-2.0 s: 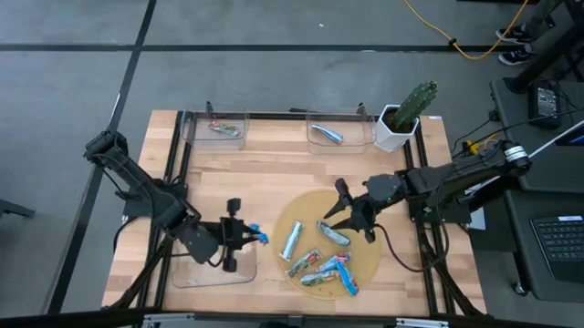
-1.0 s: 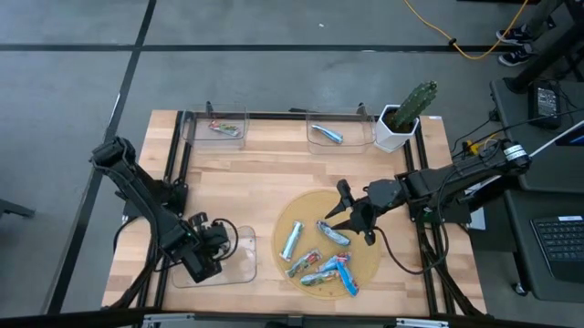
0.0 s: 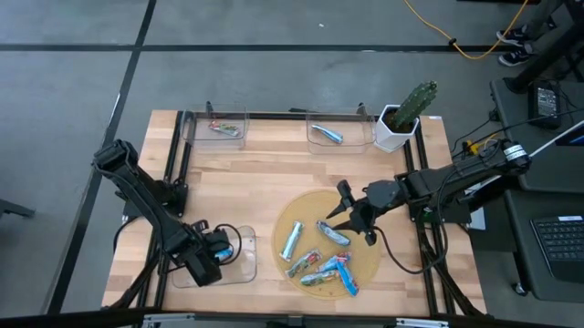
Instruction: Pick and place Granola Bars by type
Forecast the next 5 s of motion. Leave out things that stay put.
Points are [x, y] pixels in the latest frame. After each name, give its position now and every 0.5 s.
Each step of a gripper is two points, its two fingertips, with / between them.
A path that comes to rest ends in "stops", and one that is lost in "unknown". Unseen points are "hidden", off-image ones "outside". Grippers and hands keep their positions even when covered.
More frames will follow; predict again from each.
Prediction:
blue granola bar: [333, 233] [333, 233] [333, 233] [333, 233] [333, 233] [333, 233] [333, 232] [339, 232] [391, 267] [399, 287] [357, 276]
robot's left gripper: [216, 250]/[219, 261] [236, 246]/[236, 257] [243, 236]/[243, 248] stops
robot's right gripper: [332, 229]/[327, 219] [342, 238]/[335, 230] [329, 232]/[325, 223] [326, 228]/[323, 213] [323, 232]/[321, 215] [322, 231]/[321, 220] [322, 226]/[322, 225] [325, 227]/[325, 226] [391, 274]/[391, 274] [403, 290]/[403, 290] [342, 280]/[342, 280]

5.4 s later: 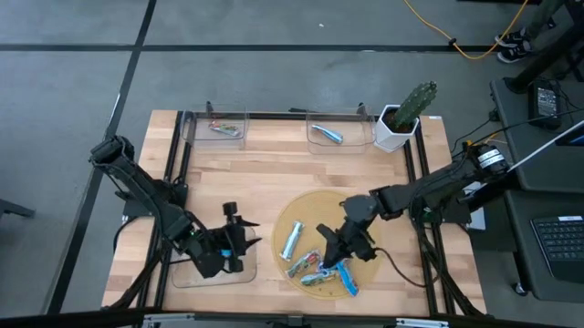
blue granola bar: [324, 267] [327, 265] [324, 263] [322, 262] [320, 259] [318, 256] [316, 254] [314, 251] [282, 245] [238, 242] [213, 245]
robot's left gripper: [260, 226]/[261, 237] [300, 238]/[297, 256] [320, 244]/[313, 263] [322, 244]/[314, 263] [324, 240]/[316, 260] [322, 245]/[314, 262] [321, 247]/[317, 257] [320, 250]/[319, 251] [289, 248]/[288, 249] [240, 238]/[240, 239] [208, 244]/[208, 246]
robot's right gripper: [324, 268]/[324, 268] [326, 267]/[326, 267] [324, 263]/[324, 263] [322, 261]/[322, 261] [320, 260]/[320, 260] [318, 255]/[318, 255] [317, 254]/[317, 254] [315, 252]/[313, 250] [322, 240]/[316, 234] stops

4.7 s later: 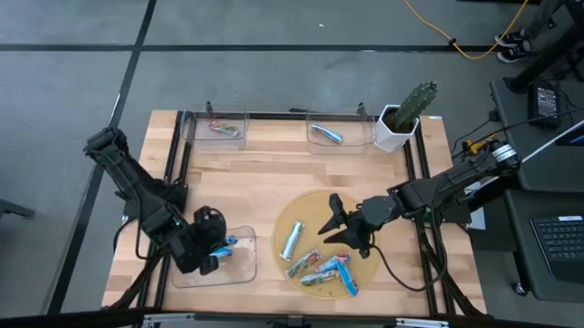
blue granola bar: [223, 241] [206, 248] [205, 249] [212, 246] stops
robot's left gripper: [227, 242]/[228, 244] [207, 246]/[207, 247] [206, 245]/[207, 248] [201, 243]/[206, 254] [224, 249]/[226, 261] [234, 238]/[235, 250] [242, 234]/[243, 247] stops
robot's right gripper: [324, 242]/[319, 234] [325, 242]/[320, 234] [325, 242]/[320, 234] [326, 242]/[321, 234] [332, 255]/[326, 248] [317, 250]/[307, 240] [305, 242]/[293, 232] [303, 234]/[292, 225] [304, 235]/[293, 227] [305, 230]/[294, 223] [298, 231]/[292, 226]

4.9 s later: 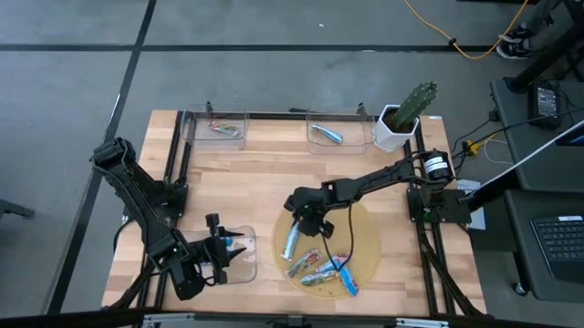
silver and light blue granola bar: [292, 240] [292, 240] [291, 240] [289, 239] [290, 242] [313, 259] [344, 274] [341, 271] [339, 269] [349, 268] [327, 235]
robot's right gripper: [300, 231]/[293, 226] [298, 231]/[292, 226] [300, 232]/[290, 222] [298, 231]/[291, 225] [296, 228]/[294, 227] [306, 244]/[305, 243] [332, 256]/[330, 255] [325, 252]/[324, 251] [326, 252]/[325, 251] [342, 262]/[340, 261] [320, 233]/[319, 232]

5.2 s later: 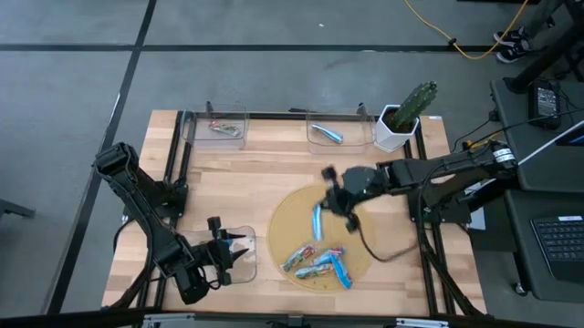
silver and light blue granola bar: [318, 221] [327, 115] [344, 118] [342, 128] [339, 130] [334, 133] [331, 136] stops
robot's right gripper: [315, 208]/[315, 207] [338, 105]/[338, 104] [352, 111]/[353, 110] [348, 122]/[349, 120] [343, 123]/[349, 114] [341, 120]/[350, 107] [344, 126]/[352, 112] [322, 164]/[323, 146] [315, 183]/[313, 164] [324, 217]/[318, 199] [357, 273]/[341, 259]

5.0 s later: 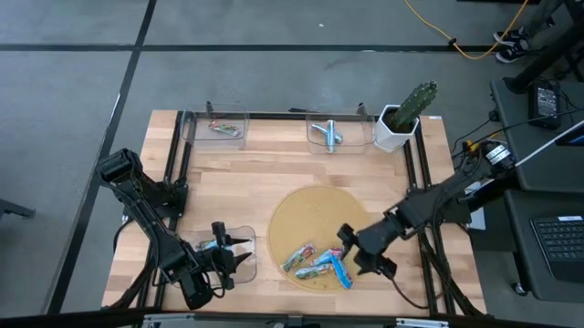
blue granola bar: [340, 272] [340, 272] [340, 272] [340, 272] [337, 265] [334, 259] [333, 257] [334, 258] [335, 259] hidden hidden
robot's right gripper: [357, 273]/[341, 259] [350, 272]/[335, 258] [341, 256]/[329, 243] [340, 254]/[336, 250] [339, 252]/[339, 252] [339, 245]/[339, 245] [339, 244]/[334, 238] [338, 254]/[329, 246] [338, 252]/[326, 248] [334, 249]/[322, 248] [325, 247]/[321, 246]

